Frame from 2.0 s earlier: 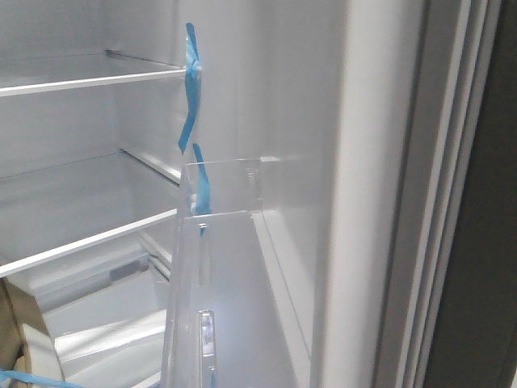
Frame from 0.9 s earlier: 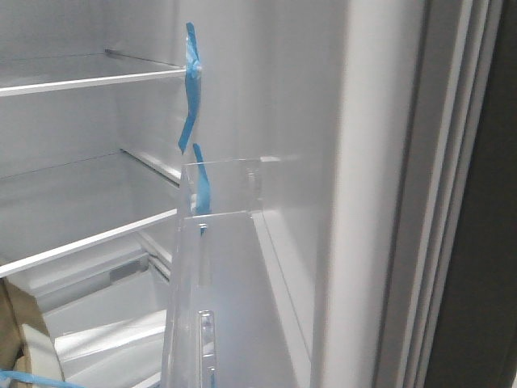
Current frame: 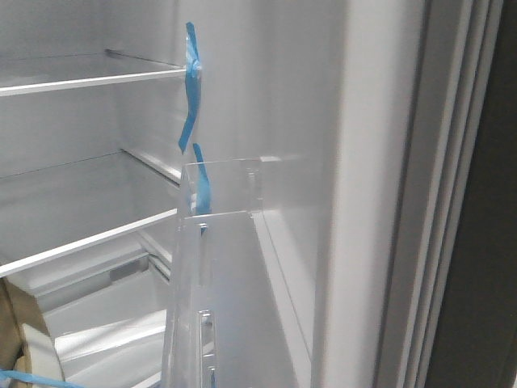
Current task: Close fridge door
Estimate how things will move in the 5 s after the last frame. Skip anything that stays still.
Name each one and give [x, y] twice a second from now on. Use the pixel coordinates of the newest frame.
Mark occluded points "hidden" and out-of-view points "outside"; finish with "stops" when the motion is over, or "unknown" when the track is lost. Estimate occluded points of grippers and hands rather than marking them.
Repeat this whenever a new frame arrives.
dark gray fridge door: [364, 206] [364, 206] [364, 206] [364, 206] [364, 206] [353, 206] [318, 204] [286, 203] [231, 199] [174, 195] [146, 194]

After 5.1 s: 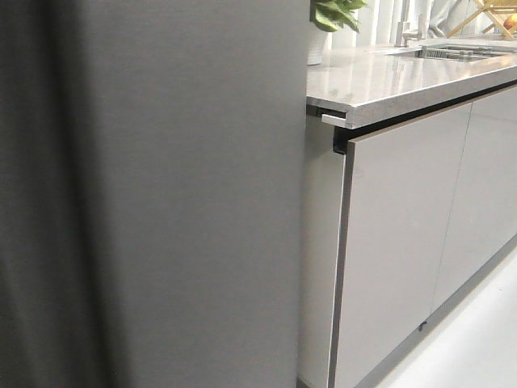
dark gray fridge door: [141, 194] [121, 194] [112, 194] stops

